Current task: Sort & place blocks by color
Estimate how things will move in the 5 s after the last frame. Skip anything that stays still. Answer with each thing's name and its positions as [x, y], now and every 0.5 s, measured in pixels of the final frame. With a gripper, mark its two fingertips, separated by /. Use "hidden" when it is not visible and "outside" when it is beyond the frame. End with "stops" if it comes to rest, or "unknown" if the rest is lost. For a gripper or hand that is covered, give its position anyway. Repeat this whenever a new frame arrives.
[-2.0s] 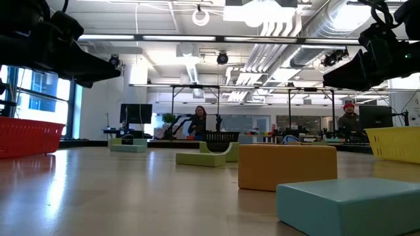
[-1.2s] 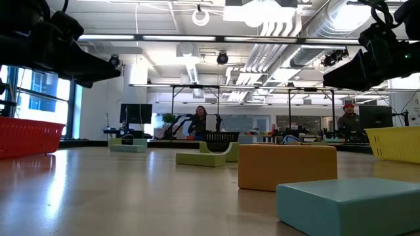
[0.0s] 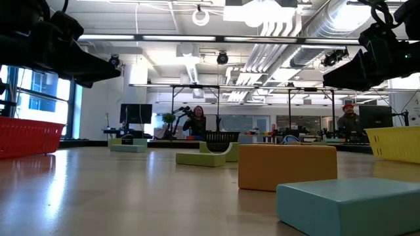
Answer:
robot's left gripper: [120, 73]/[115, 69] [120, 73]/[115, 69] [120, 73]/[115, 69] [120, 74]/[116, 68] [121, 75]/[118, 69] [122, 77]/[121, 72] [123, 78]/[122, 74] stops
robot's right gripper: [323, 80]/[323, 85] [323, 80]/[323, 85] [323, 80]/[323, 85] [322, 78]/[323, 87] [319, 58]/[321, 70] [323, 38]/[330, 47] [319, 62]/[331, 65] [310, 87]/[322, 88] [312, 115]/[322, 114] [316, 131]/[326, 128] [311, 139]/[321, 136]

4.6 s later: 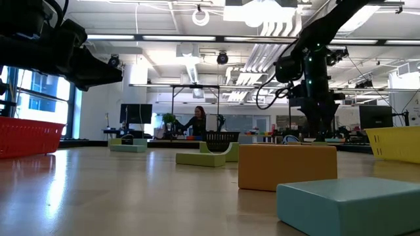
small green block: [314, 147] [314, 147] [314, 147] hidden hidden [320, 136] [315, 127] [319, 119] [338, 96] [364, 81] hidden
robot's left gripper: [123, 79]/[122, 74] [122, 79]/[122, 75] [122, 79]/[122, 76] [122, 79]/[122, 76] [122, 79]/[122, 76] [121, 84]/[121, 80] [121, 85]/[121, 82] stops
robot's right gripper: [316, 133]/[326, 130] [310, 141]/[320, 138] [313, 149]/[323, 146] [317, 152]/[325, 149] [322, 150]/[327, 148] [317, 139]/[322, 136] [310, 128]/[316, 126] [319, 123]/[324, 121] [337, 96]/[343, 94] [367, 82]/[375, 80] [418, 107]/outside

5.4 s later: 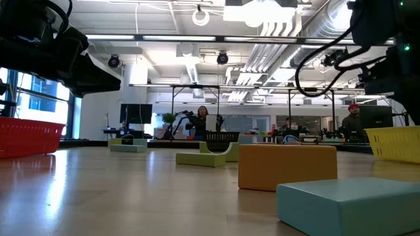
robot's left gripper: [120, 88]/[120, 83] [120, 88]/[120, 83] [124, 67]/[124, 65] [129, 32]/[130, 32] [141, 71]/[140, 74] [147, 102]/[142, 105] [142, 117]/[134, 120] [143, 128]/[135, 131] [135, 138]/[126, 142] [134, 144]/[124, 147] [130, 151]/[122, 153]
robot's right gripper: outside outside [383, 109]/[401, 105] [355, 99]/[372, 97] [342, 101]/[357, 98] [334, 101]/[349, 99] [334, 101]/[348, 99] [333, 100]/[347, 98] stops

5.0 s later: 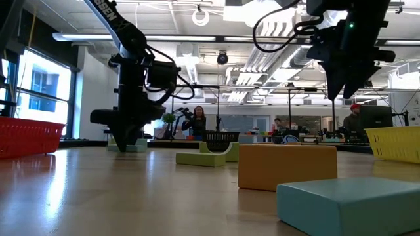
flat light blue block: [127, 148] [126, 149] [138, 117] [123, 93] [87, 87] [40, 91] [15, 103] hidden hidden hidden hidden
robot's left gripper: [130, 151]/[122, 153] [132, 147]/[128, 149] [143, 114]/[141, 115] [133, 87]/[132, 88] [88, 89]/[87, 89] [44, 88]/[42, 88] [12, 105]/[11, 107] [15, 108]/[18, 111] [14, 107]/[17, 111] [53, 93]/[54, 95] [93, 86]/[94, 89]
robot's right gripper: [331, 99]/[344, 98] [325, 97]/[339, 97] [298, 89]/[309, 92] [274, 78]/[285, 82] [274, 86]/[285, 89] [280, 94]/[290, 94] [285, 97]/[296, 97] [290, 100]/[300, 99] [291, 101]/[302, 100] [277, 97]/[287, 98] [278, 96]/[286, 96]

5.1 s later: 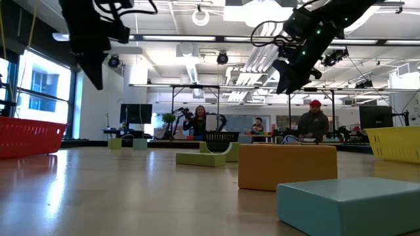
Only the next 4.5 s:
small orange block: [293, 147] [293, 147] [293, 147] [293, 147] [293, 147] [290, 145] [267, 129] [251, 124] [238, 122] [225, 120]
robot's left gripper: [100, 87]/[102, 89] [130, 85]/[133, 87] [135, 84]/[140, 85] [136, 86]/[140, 85] stops
robot's right gripper: [277, 94]/[286, 95] [273, 107]/[283, 109] [284, 126]/[293, 126] [288, 141]/[297, 139] [290, 152]/[298, 150] [288, 151]/[293, 151] [263, 133]/[268, 133] [230, 107]/[235, 109] [220, 102]/[225, 104] [218, 122]/[224, 123]

